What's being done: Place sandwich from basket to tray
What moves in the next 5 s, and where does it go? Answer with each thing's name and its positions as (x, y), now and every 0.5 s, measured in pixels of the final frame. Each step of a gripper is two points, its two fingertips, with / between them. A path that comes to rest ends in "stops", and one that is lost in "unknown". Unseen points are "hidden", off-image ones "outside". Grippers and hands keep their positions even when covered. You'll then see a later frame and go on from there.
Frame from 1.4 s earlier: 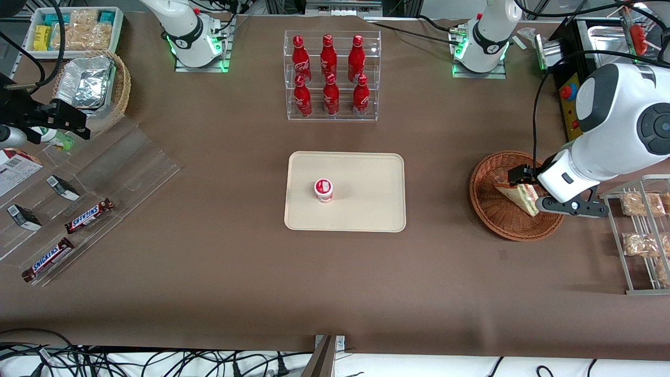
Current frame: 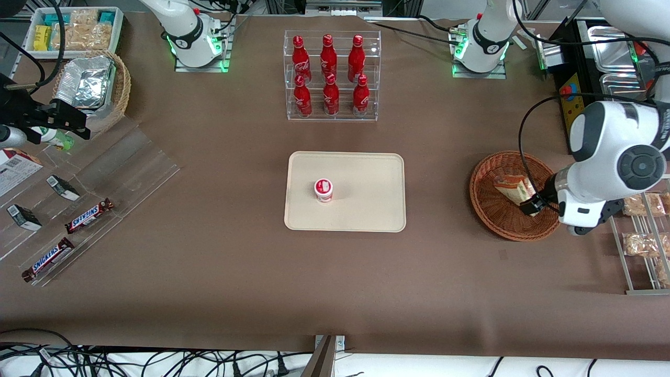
wrapped triangular sandwich: (518, 195) (518, 195) (518, 195) (518, 195) (518, 195) (517, 195) (496, 190) (469, 184) (422, 187) (376, 190) (367, 190)
gripper: (524, 205)/(550, 186) (522, 208)/(542, 188) (513, 201)/(531, 180) (512, 199)/(528, 177) (513, 195)/(523, 182) (513, 192)/(519, 184) (514, 184)/(525, 178) (463, 169)/(476, 166) (381, 165)/(392, 164) (365, 178)/(375, 177) (361, 179)/(371, 178)

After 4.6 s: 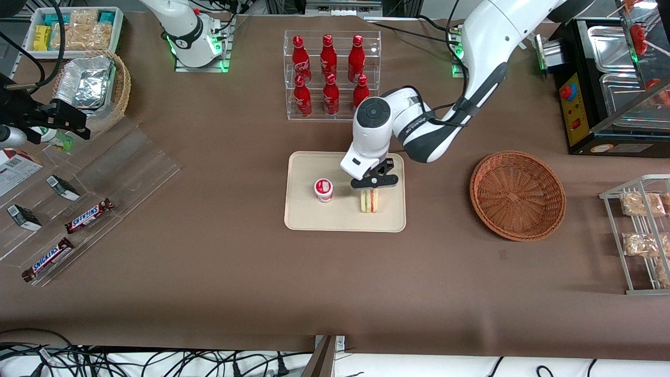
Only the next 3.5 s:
gripper: (363, 179)/(373, 178) (361, 179)/(371, 178) (361, 180)/(372, 179) (354, 183)/(378, 180) (366, 184)/(398, 174) (419, 197)/(456, 188) (498, 200)/(539, 199) (534, 199)/(573, 205)

